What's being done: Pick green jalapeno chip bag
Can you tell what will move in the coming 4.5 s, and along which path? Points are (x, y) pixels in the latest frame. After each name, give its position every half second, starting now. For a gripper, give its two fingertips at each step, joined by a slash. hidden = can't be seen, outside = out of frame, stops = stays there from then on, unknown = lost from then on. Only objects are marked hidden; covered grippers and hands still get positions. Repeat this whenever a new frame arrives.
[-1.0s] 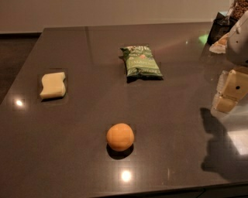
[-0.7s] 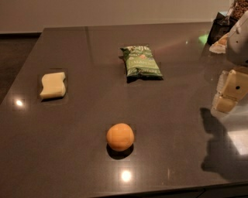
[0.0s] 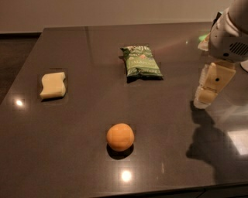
green jalapeno chip bag: (141, 62) (141, 62) (141, 62) (141, 62) (141, 62) (141, 62) (140, 62) (139, 61) (139, 59) (130, 52)
robot gripper: (199, 106)/(200, 47) (180, 96)/(190, 45) (166, 86)/(181, 42) (154, 79)/(170, 41) (145, 78)/(162, 43) (140, 81)/(155, 48) (139, 79)/(150, 58) (141, 74)/(146, 65) (141, 68)/(143, 64) (136, 60)/(138, 56)

